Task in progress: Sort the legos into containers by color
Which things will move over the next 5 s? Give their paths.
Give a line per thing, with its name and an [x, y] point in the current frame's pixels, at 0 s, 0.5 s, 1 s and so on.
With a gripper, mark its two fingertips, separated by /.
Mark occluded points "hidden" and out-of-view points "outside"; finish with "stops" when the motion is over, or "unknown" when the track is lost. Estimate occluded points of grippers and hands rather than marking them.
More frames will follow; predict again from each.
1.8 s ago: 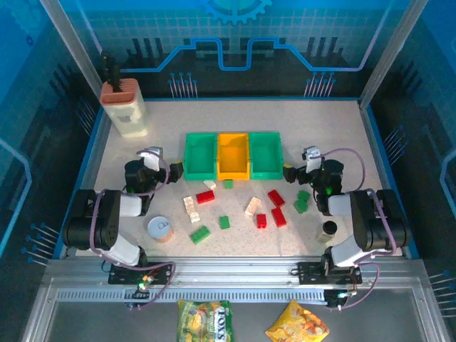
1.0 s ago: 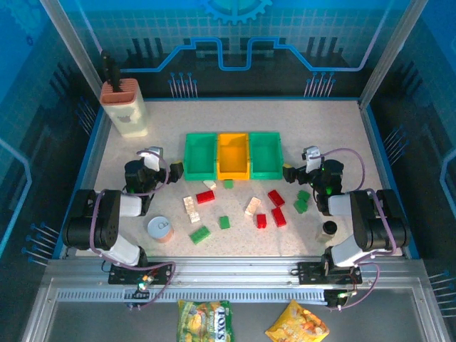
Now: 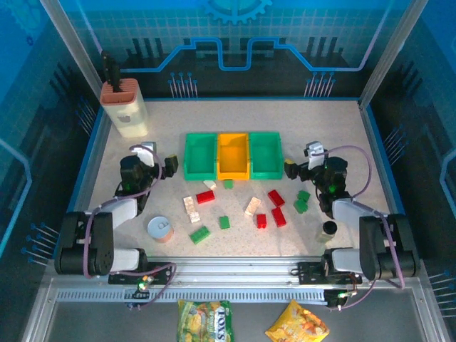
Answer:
long red lego brick: [276, 198] [276, 198] [276, 198] [276, 198] [276, 198] [276, 198] hidden hidden hidden [269, 204] [269, 204]
robot's right gripper: [288, 159]/[310, 151] [281, 163]/[301, 158] [277, 184]/[299, 189] [274, 184]/[293, 200] [269, 189]/[286, 207] [270, 195]/[284, 209] [274, 195]/[286, 207] [278, 188]/[295, 194] [262, 162]/[281, 163] [263, 173]/[281, 173] [262, 202]/[282, 200]

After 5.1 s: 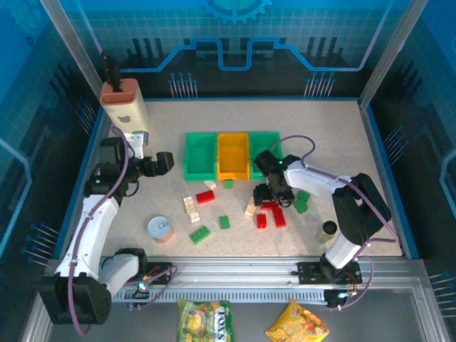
long red lego brick: [269, 204] [269, 204] [270, 204] [266, 184] [266, 161] stops
robot's right gripper: [261, 204]/[281, 202] [261, 204]/[280, 203] [263, 204]/[278, 203] [258, 187]/[274, 185] [258, 159]/[273, 158] [259, 161]/[276, 160] [259, 161]/[276, 160] [262, 158]/[280, 157] [280, 184]/[299, 184] [296, 203]/[314, 209] [298, 199]/[311, 212]

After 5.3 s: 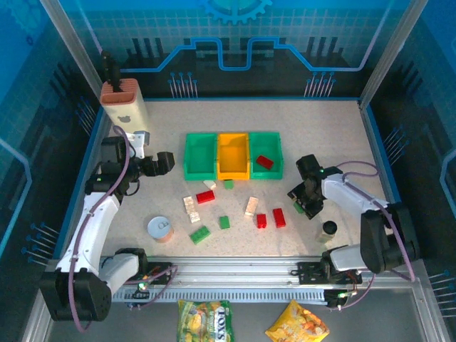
small green lego brick: [301, 206] [301, 206] [301, 207] hidden hidden hidden [232, 162] [232, 163] [233, 165] [233, 166] hidden
robot's left gripper: [148, 157]/[171, 157] [148, 157]/[171, 157] [148, 157]/[171, 157] [148, 157]/[171, 156] [147, 157]/[171, 157] [147, 157]/[171, 157] [147, 157]/[171, 157] [147, 157]/[171, 157] [147, 159]/[170, 158] [152, 166]/[173, 163] [169, 178]/[187, 173]
robot's right gripper: [294, 200]/[305, 213] [296, 202]/[305, 212] [298, 204]/[305, 212] [295, 186]/[304, 192] [263, 155]/[274, 156] [229, 153]/[239, 152] [228, 163]/[238, 162] [227, 165]/[239, 165] [226, 160]/[240, 159] [227, 160]/[238, 159] [225, 185]/[233, 183]

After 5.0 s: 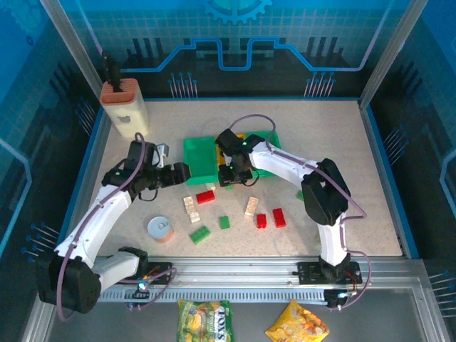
small white lego brick: [210, 185] [209, 185] [209, 185] [209, 185] [209, 185] [209, 184] [209, 181] [209, 179] hidden [204, 145] [205, 150]
green plastic bin: [200, 160] [200, 156] [203, 147] stops
yellow plastic bin: [233, 157] [232, 155] [234, 146] stops
robot's left gripper: [169, 178]/[188, 174] [174, 183]/[192, 178] [183, 188]/[199, 184] [198, 181]/[214, 180] [204, 185]/[217, 184] [204, 185]/[215, 185] [205, 186]/[214, 186] [205, 183]/[212, 182] [197, 156]/[205, 156] [200, 144]/[208, 144] [200, 152]/[209, 152]
robot's right gripper: [224, 185]/[233, 183] [220, 178]/[227, 178] [223, 166]/[229, 166] [236, 148]/[243, 149] [267, 156]/[274, 158] [271, 156]/[278, 158] [271, 158]/[279, 160] [272, 157]/[279, 159] [272, 169]/[280, 170] [273, 174]/[281, 175] [274, 177]/[283, 178]

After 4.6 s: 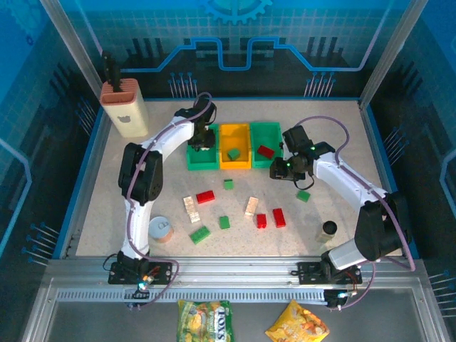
long cream lego brick: [252, 207] [252, 207] [252, 207] [252, 207] [252, 207] [252, 207] [252, 207] [250, 204] [247, 199] [238, 189] [214, 162]
robot's left gripper: [201, 145]/[208, 145] [200, 152]/[209, 152] [199, 147]/[209, 146] [188, 149]/[199, 148] [170, 160]/[182, 159] [163, 156]/[177, 157] [165, 158]/[178, 160] stops
robot's right gripper: [273, 175]/[281, 176] [274, 177]/[283, 178] [274, 177]/[283, 178] [266, 184]/[276, 184] [257, 194]/[269, 193] [252, 199]/[265, 201] [248, 203]/[260, 205] [249, 206]/[259, 207] [250, 204]/[255, 205] [238, 188]/[243, 189] [210, 159]/[216, 159]

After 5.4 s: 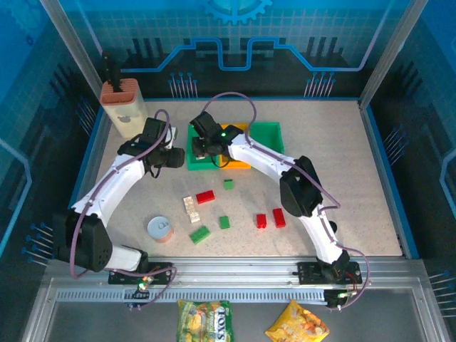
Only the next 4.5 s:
long red lego brick: [205, 197] [205, 197] [205, 197] [205, 197] [205, 197] [205, 197] [205, 197] [205, 198] [206, 196] [219, 170]
robot's right gripper: [197, 149]/[203, 149] [195, 150]/[201, 149] [194, 150]/[203, 149] [193, 151]/[202, 149] [199, 178]/[202, 168] [211, 189]/[207, 177] [206, 201]/[201, 189] [208, 204]/[204, 195] [207, 202]/[205, 195] [216, 177]/[216, 170]

